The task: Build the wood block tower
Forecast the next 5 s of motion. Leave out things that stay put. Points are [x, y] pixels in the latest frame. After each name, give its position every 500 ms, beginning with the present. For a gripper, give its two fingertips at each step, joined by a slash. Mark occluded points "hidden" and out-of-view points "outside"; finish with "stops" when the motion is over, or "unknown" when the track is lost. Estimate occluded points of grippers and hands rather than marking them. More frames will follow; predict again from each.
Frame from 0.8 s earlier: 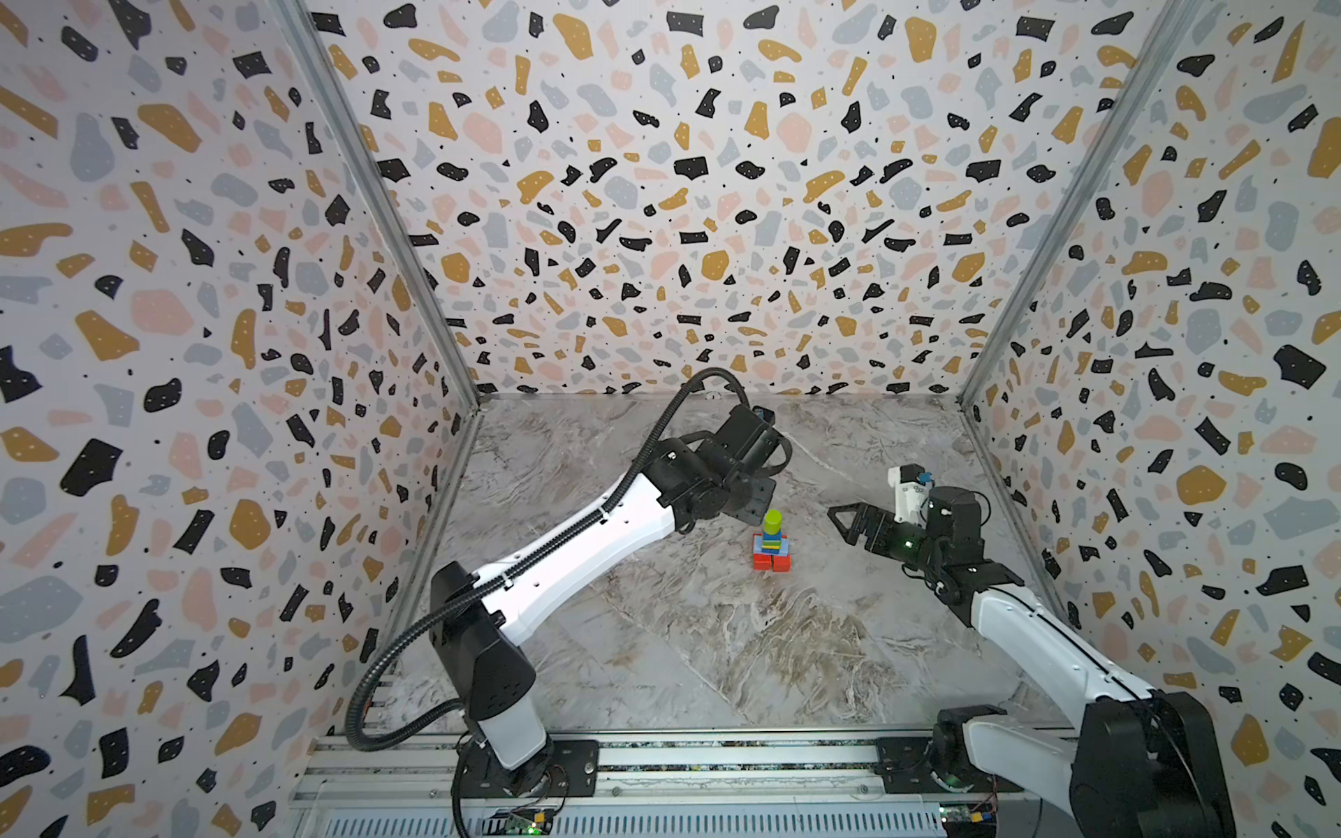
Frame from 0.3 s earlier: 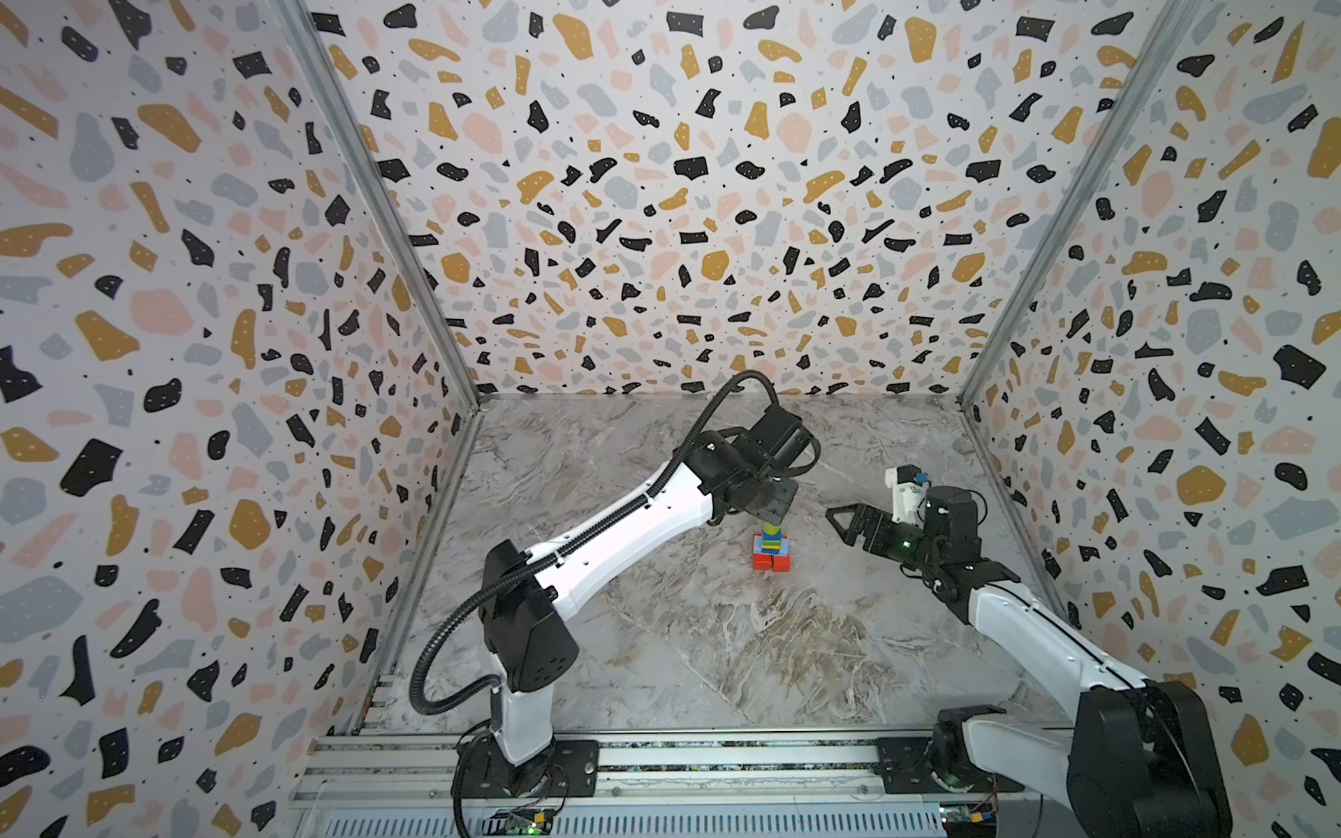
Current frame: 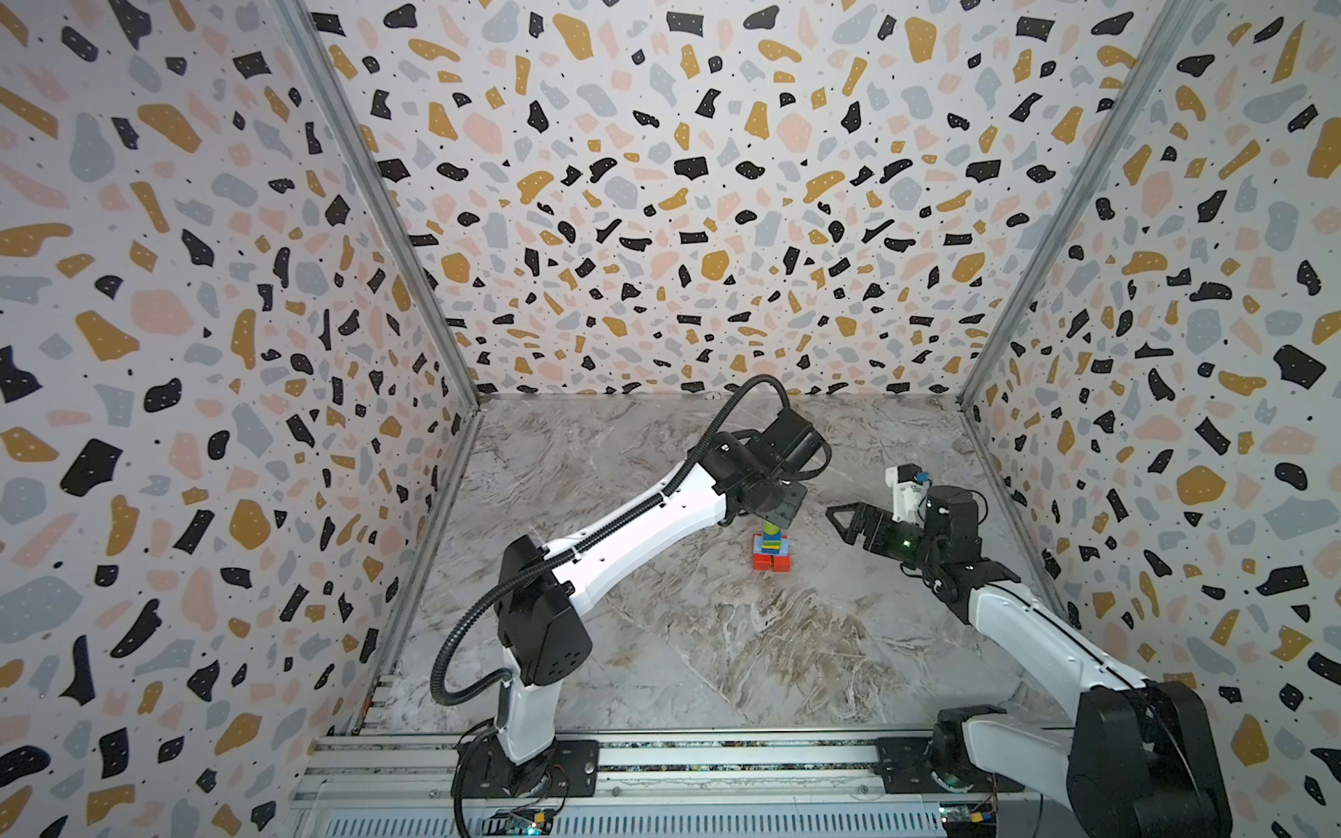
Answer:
robot's left gripper: [771, 495]/[785, 502] [776, 505]/[789, 512] [773, 507]/[786, 514] [773, 506]/[786, 513] [772, 508]/[785, 516] [771, 507]/[784, 514] [771, 508]/[784, 516] [771, 509]/[784, 516] [763, 504]/[791, 520] [752, 475]/[802, 500] [583, 417]/[645, 407]
robot's right gripper: [829, 511]/[862, 523] [828, 510]/[861, 522] [828, 512]/[861, 523] [828, 513]/[861, 525] [828, 513]/[861, 525] [828, 513]/[860, 524] [827, 513]/[860, 525] [827, 515]/[859, 526] [827, 516]/[860, 528] [827, 517]/[860, 528] [851, 493]/[888, 505]

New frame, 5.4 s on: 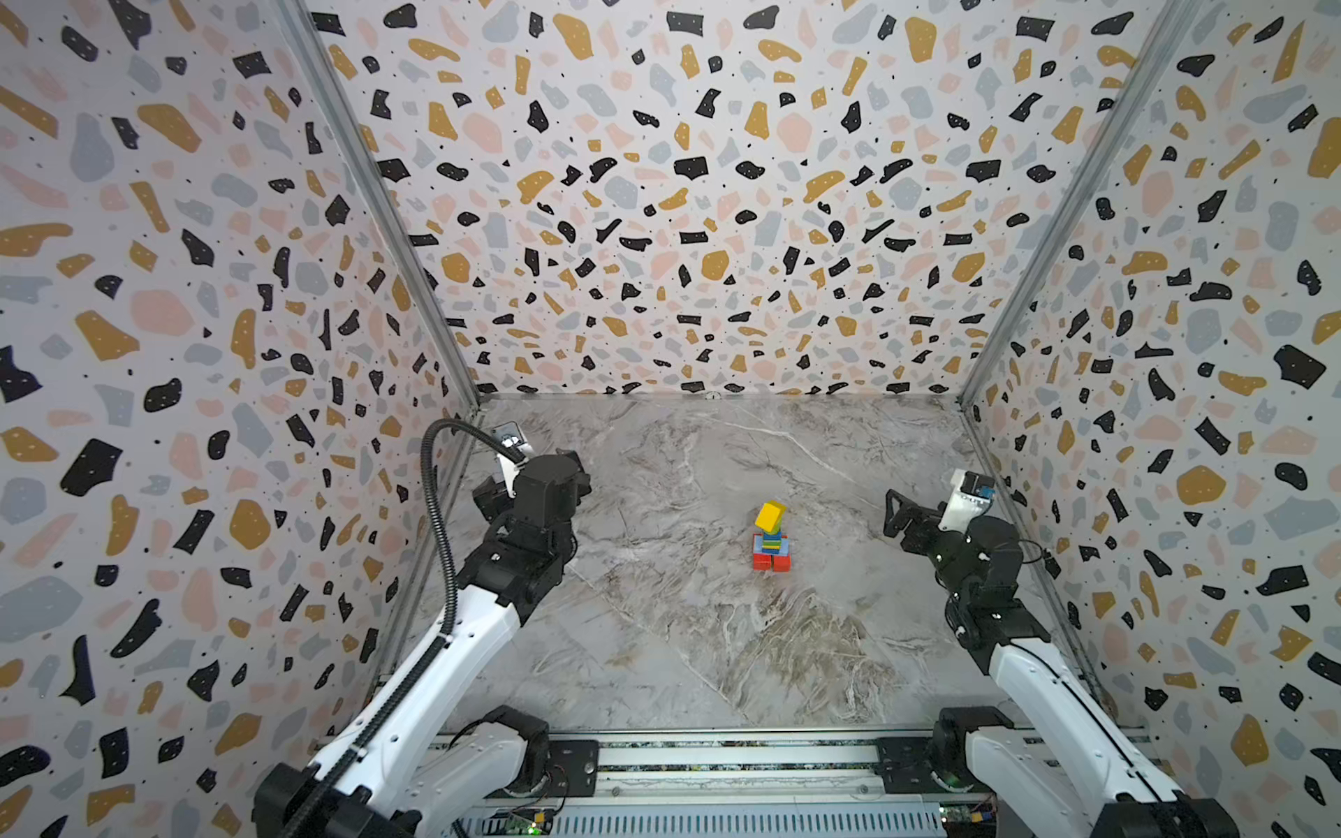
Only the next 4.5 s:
robot's left gripper: [499, 477]/[559, 454] [480, 516]/[535, 499] [479, 528]/[533, 510] [480, 534]/[535, 513] [495, 527]/[550, 513] stops
robot's right gripper: [891, 493]/[940, 505] [910, 527]/[964, 540] [910, 527]/[963, 540] [899, 526]/[953, 533] [877, 501]/[930, 500] stops

